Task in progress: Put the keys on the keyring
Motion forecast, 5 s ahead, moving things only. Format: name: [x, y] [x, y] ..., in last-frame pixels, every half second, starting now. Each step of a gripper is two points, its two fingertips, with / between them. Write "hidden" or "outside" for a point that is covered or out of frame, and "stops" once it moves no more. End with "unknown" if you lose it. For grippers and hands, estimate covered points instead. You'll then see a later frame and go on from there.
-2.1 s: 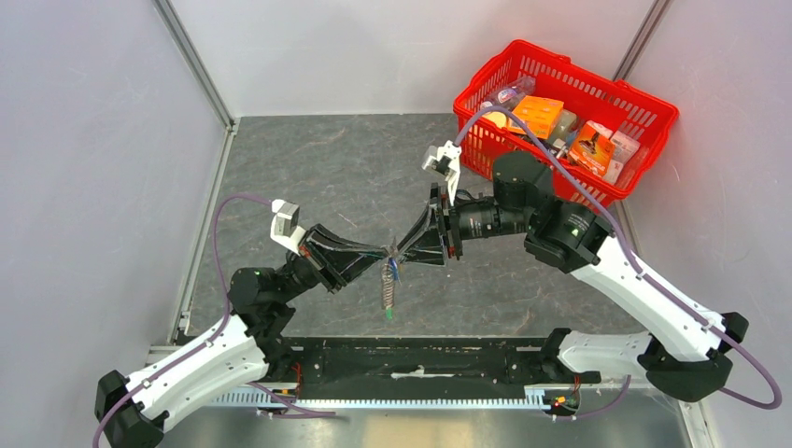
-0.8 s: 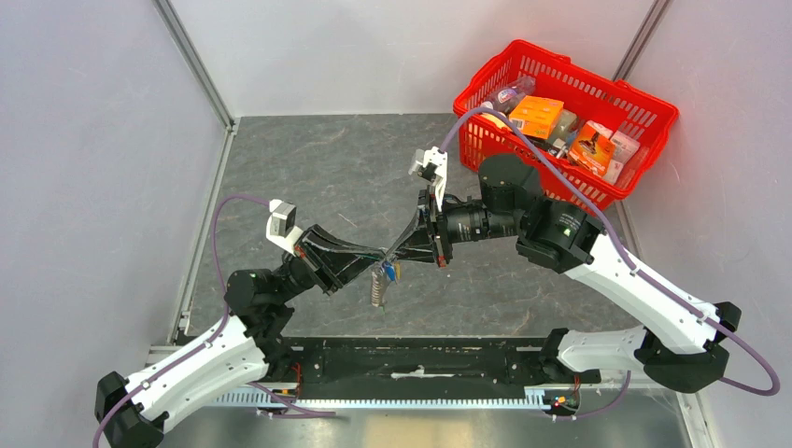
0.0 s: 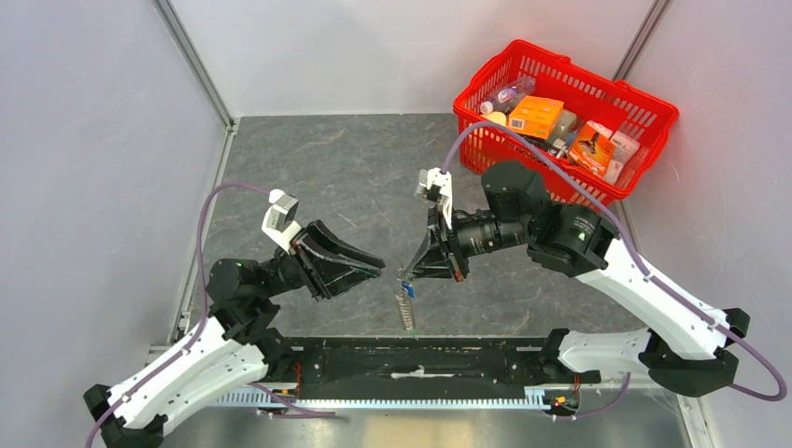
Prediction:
metal keyring holder with wire loops: [405, 299] [400, 310] [399, 313] [398, 313] [395, 312] [393, 312] [389, 309] [389, 307] [385, 302] [379, 296] [377, 292]
key with blue tag: [408, 287] [408, 301] [406, 303] [405, 302] [402, 303] [399, 301] [397, 300] [396, 298] [392, 299] [387, 297] [383, 295]
key with yellow tag: [407, 283] [407, 296] [406, 298] [405, 297] [403, 296] [400, 295] [398, 295] [399, 295] [400, 296] [396, 293] [391, 287]
key with green tag: [411, 333] [407, 346] [405, 348] [402, 346] [394, 343] [397, 347] [396, 342] [390, 342] [385, 331] [378, 322] [378, 321]
robot's left gripper: [385, 261]/[382, 267] [394, 276]/[392, 283] [397, 281]/[395, 287] [399, 283]/[398, 285] [397, 286]/[397, 286] [390, 287]/[390, 287] [388, 285]/[388, 285] [387, 281]/[387, 281] [387, 276]/[387, 276] [386, 269]/[386, 269] [383, 264]/[383, 264]
robot's right gripper: [405, 274]/[405, 274] [407, 288]/[407, 288] [402, 289]/[402, 289] [402, 288]/[402, 288] [401, 289]/[401, 289] [400, 282]/[400, 272] [399, 288]/[398, 275] [397, 289]/[396, 281] [397, 286]/[397, 286] [393, 285]/[393, 285] [388, 281]/[388, 281]

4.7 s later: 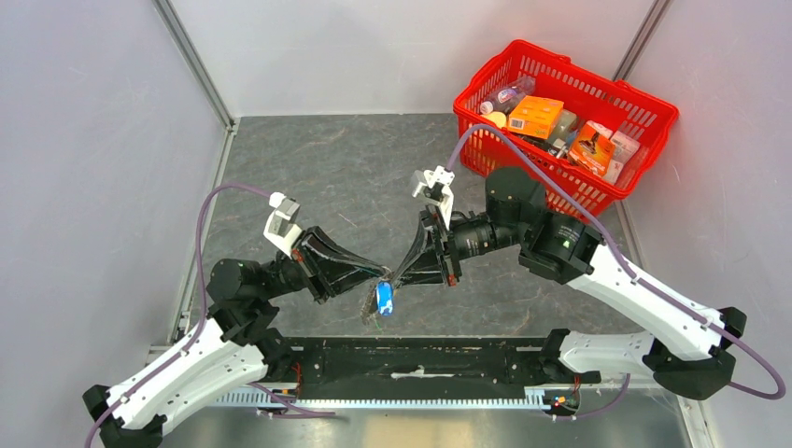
metal keyring holder with wire loops: [377, 295] [377, 291] [380, 287] [378, 287] [376, 287] [377, 286] [376, 287] [389, 301] [396, 311] [393, 311] [389, 312]
key with blue tag: [385, 296] [382, 295] [385, 290] [381, 282] [379, 281] [379, 281] [382, 283] [394, 296] [401, 303] stops
key with green tag: [375, 322] [380, 321] [376, 319] [379, 321] [378, 321] [379, 317] [376, 319] [391, 333] [398, 341] stops
robot's left gripper: [385, 266]/[385, 266] [381, 262]/[381, 262] [378, 262]/[378, 262] [379, 260]/[379, 260] [378, 257]/[378, 257] [378, 257]/[378, 257] [379, 259]/[379, 259] [380, 270]/[378, 273] [392, 277]/[391, 281] [392, 280]/[391, 284] [393, 284]/[393, 284]
robot's right gripper: [391, 282]/[391, 282] [389, 284]/[388, 278] [396, 276]/[395, 269] [389, 272]/[389, 265] [386, 270]/[386, 263] [383, 262]/[383, 261] [382, 262]/[382, 262] [395, 276]/[395, 276] [398, 286]/[398, 286] stops

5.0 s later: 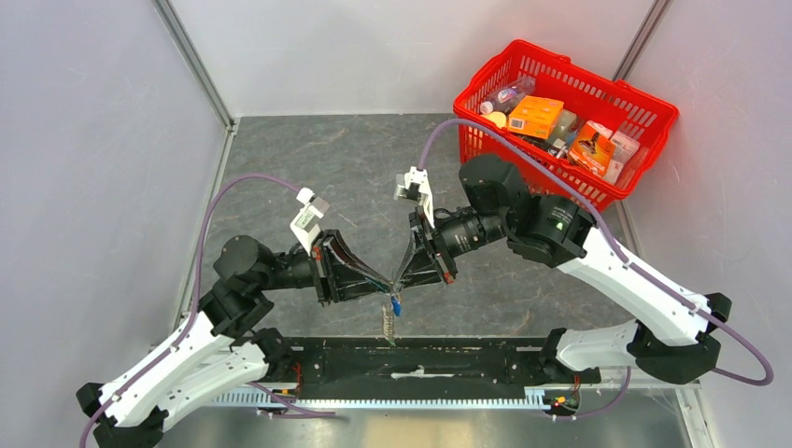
metal keyring holder with wire loops: [390, 312] [385, 312] [378, 306] [374, 296] [375, 291] [373, 289] [374, 293] [373, 283] [366, 282] [360, 280] [355, 273]
key with blue tag: [396, 304] [390, 308] [382, 297] [382, 286] [377, 287] [375, 283] [376, 281] [370, 280] [365, 280] [366, 277] [360, 267]
key with yellow tag: [397, 299] [392, 303] [390, 295] [387, 284] [385, 281] [384, 281] [383, 279] [384, 279] [380, 281] [370, 272] [370, 269]
key with green tag: [392, 343] [391, 344] [381, 340] [376, 334] [377, 325] [372, 323] [378, 330] [375, 316] [365, 312] [354, 319] [352, 309]
robot's left gripper: [393, 284]/[393, 284] [385, 286]/[385, 286] [378, 275]/[378, 275] [375, 265]/[375, 265] [373, 264]/[373, 264] [371, 261]/[371, 261] [371, 260]/[371, 260] [369, 256]/[369, 256] [368, 253]/[368, 253] [362, 251]/[362, 251] [359, 245]/[359, 245]
robot's right gripper: [393, 286]/[393, 286] [390, 287]/[389, 283] [390, 288]/[388, 277] [386, 284]/[385, 274] [386, 277]/[385, 267] [386, 275]/[386, 266] [382, 273]/[381, 269] [377, 271]/[377, 271] [371, 271]/[371, 271] [374, 273]/[374, 267] [373, 259]/[374, 252]

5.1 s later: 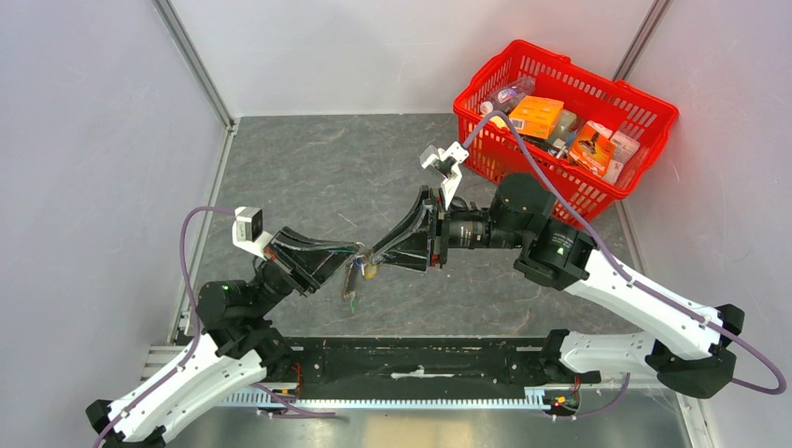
metal keyring holder with wire loops: [354, 272] [364, 271] [363, 269] [363, 268] [357, 266] [355, 267] [369, 272] [389, 293] [399, 313] [395, 310] [389, 309]
key with blue tag: [359, 265] [359, 263] [359, 261] [358, 260] [358, 257] [361, 259] [374, 266] [398, 286] [409, 306] [402, 307] [392, 305]
key with yellow tag: [370, 269] [372, 267] [372, 265] [372, 262] [369, 259] [371, 260] [385, 266] [403, 284] [411, 302] [407, 303] [400, 302]
key with green tag: [351, 307] [372, 304] [361, 304] [366, 304] [359, 300] [358, 303] [367, 305] [382, 332] [392, 352] [397, 341] [391, 337]
robot's left gripper: [358, 243]/[358, 243] [356, 237]/[356, 237] [355, 235]/[355, 235] [356, 234]/[356, 234] [356, 233]/[356, 233] [357, 234]/[357, 234] [366, 248]/[365, 250] [362, 263]/[360, 271] [389, 272]/[389, 278] [390, 280]/[389, 286] [388, 284]/[388, 287]
robot's right gripper: [372, 255]/[373, 248] [369, 254]/[370, 246] [366, 249]/[367, 241] [361, 246]/[362, 240] [360, 245]/[361, 242] [359, 242]/[359, 242] [370, 252]/[370, 252] [401, 271]/[401, 271] [409, 295]/[409, 295] [400, 294]/[400, 294] [389, 291]/[389, 291]

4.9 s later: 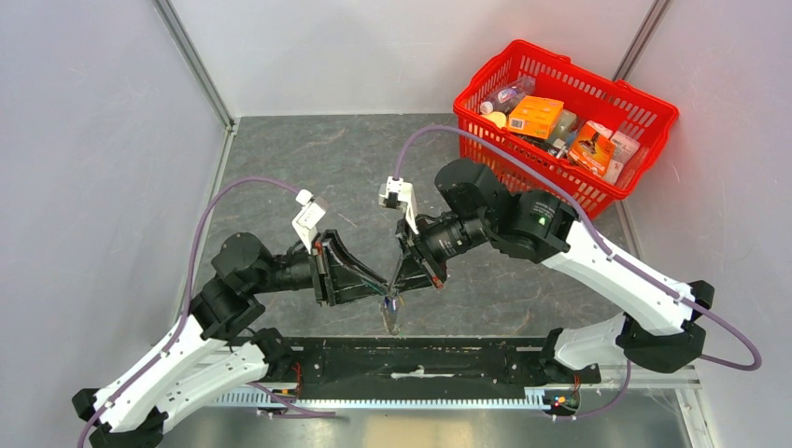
metal keyring holder with wire loops: [390, 308] [385, 316] [381, 315] [381, 310] [381, 309] [377, 301] [375, 296] [377, 298] [374, 300] [375, 292] [375, 292]
key with blue tag: [392, 304] [389, 306] [386, 305] [385, 301] [383, 296] [380, 291] [379, 289] stops
key with yellow tag: [401, 302] [397, 303] [391, 301] [386, 297] [381, 291] [380, 286] [380, 284] [379, 281] [381, 284] stops
key with green tag: [392, 334] [386, 357] [381, 355] [389, 343] [386, 346] [384, 332] [380, 325] [384, 329] [376, 336] [376, 323] [375, 326]
robot's left gripper: [389, 283]/[388, 287] [388, 286]/[388, 286] [385, 284]/[385, 284] [378, 282]/[378, 282] [375, 275]/[375, 275] [374, 268]/[374, 268] stops
robot's right gripper: [390, 291]/[390, 291] [389, 291]/[389, 291] [387, 290]/[387, 290] [394, 295]/[394, 280] [386, 286]/[386, 275] [384, 281]/[384, 279] [382, 281]/[382, 274] [387, 281]/[388, 269] [389, 281]/[390, 268] [383, 277]/[384, 268] [379, 273]/[379, 273]

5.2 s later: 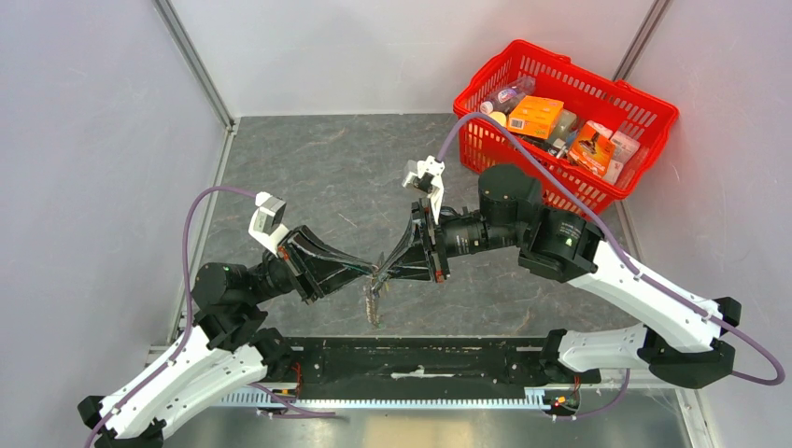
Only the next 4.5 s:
metal keyring holder with wire loops: [375, 292] [374, 292] [374, 293] [371, 291] [369, 288] [371, 287] [374, 274] [378, 260] stops
key with blue tag: [375, 286] [375, 287] [374, 287] [371, 284] [368, 280] [369, 273] [374, 259] [377, 250] hidden hidden
key with yellow tag: [386, 285] [385, 288] [387, 289] [385, 288] [383, 287] [377, 276] [378, 259] [385, 248] [386, 245] hidden
key with green tag: [375, 327] [369, 321] [369, 327] [365, 320] [364, 316] [376, 318] [379, 306] [378, 295] [381, 287] [387, 280]
robot's left gripper: [374, 264]/[374, 264] [373, 261]/[373, 261] [373, 261]/[373, 261] [371, 259]/[371, 259] [369, 256]/[369, 256] [369, 254]/[369, 254] [369, 241]/[369, 241] [379, 228]/[379, 228] [368, 225]/[368, 225] [366, 229]/[366, 229]
robot's right gripper: [378, 274]/[378, 274] [380, 277]/[380, 272] [380, 275]/[380, 275] [378, 275]/[378, 275] [375, 275]/[375, 275] [397, 281]/[397, 269] [413, 286]/[416, 266] [417, 277]/[429, 259] [420, 283]/[437, 268] [411, 284]/[432, 266]

